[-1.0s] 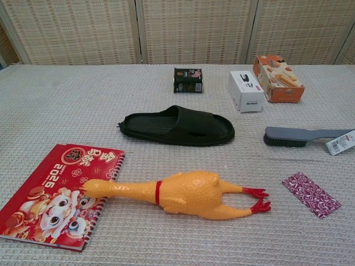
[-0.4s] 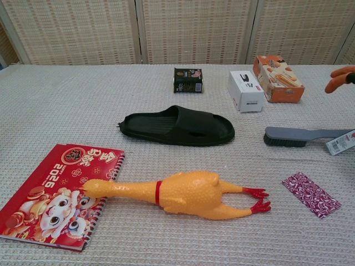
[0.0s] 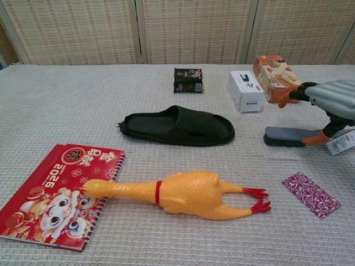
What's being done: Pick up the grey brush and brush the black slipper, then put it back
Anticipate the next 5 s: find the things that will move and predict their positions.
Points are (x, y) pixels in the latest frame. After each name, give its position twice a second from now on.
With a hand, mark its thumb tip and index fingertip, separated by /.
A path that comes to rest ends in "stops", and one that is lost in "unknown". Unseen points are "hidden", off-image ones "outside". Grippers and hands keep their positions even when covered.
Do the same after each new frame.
grey brush: (308, 136) (308, 136) (308, 135) (297, 113) (253, 103) (241, 107) (235, 109) (219, 110) (218, 112) (220, 111) (213, 115)
black slipper: (177, 127) (177, 127) (177, 127) (177, 127) (177, 127) (177, 127) (176, 127) (169, 129) stops
robot hand with orange fingertips: (303, 141)/(281, 106) (297, 146)/(284, 125) (293, 143)/(286, 127) (282, 121)/(276, 105) (238, 111)/(232, 95) (224, 115)/(220, 100) (219, 117)/(214, 102) (203, 118)/(198, 102) (202, 121)/(197, 104) (203, 119)/(199, 102) (196, 124)/(192, 105)

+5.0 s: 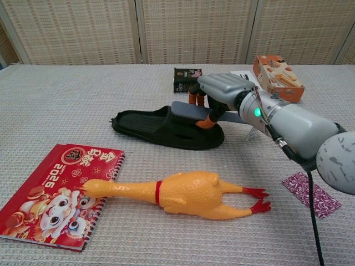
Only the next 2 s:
grey brush: (213, 115) (252, 119) (305, 127) (313, 145) (308, 140)
robot hand with orange fingertips: (196, 124)/(192, 105) (235, 127)/(230, 109) (290, 137)/(281, 119) (303, 152)/(285, 129) (308, 146)/(276, 115)

